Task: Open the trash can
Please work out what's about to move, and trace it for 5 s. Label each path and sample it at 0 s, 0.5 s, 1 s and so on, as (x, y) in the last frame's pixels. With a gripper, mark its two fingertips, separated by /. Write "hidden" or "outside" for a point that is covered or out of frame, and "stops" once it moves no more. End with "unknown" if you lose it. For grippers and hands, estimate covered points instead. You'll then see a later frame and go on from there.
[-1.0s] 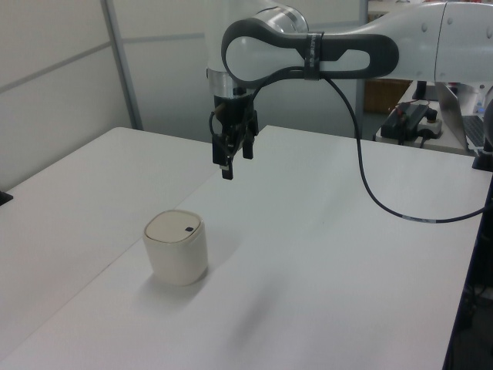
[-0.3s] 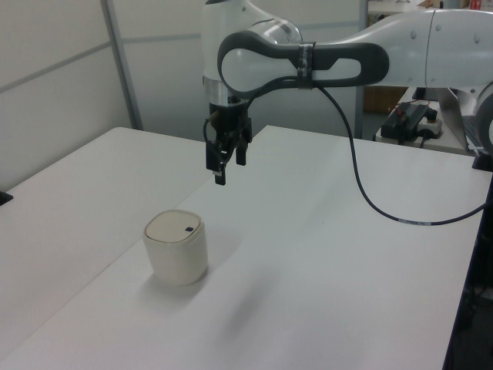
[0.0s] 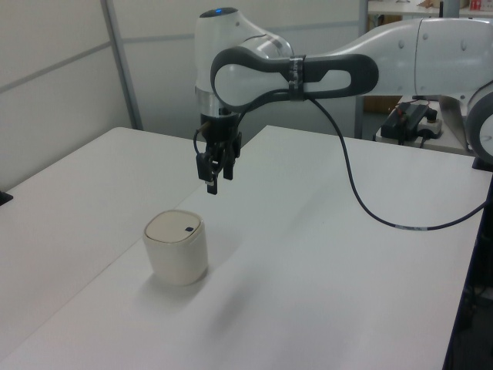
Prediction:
cream trash can lid: (173, 227) (173, 227) (173, 227) (173, 227) (171, 226) (166, 218) (153, 205) stops
gripper: (228, 179)/(213, 192) (207, 202)/(203, 206) (194, 215)/(194, 215) (191, 223)/(191, 223) (189, 225)/(189, 226) (189, 209)/(189, 209) (215, 181)/(206, 188) (241, 168)/(220, 186) (252, 158)/(228, 178) stops

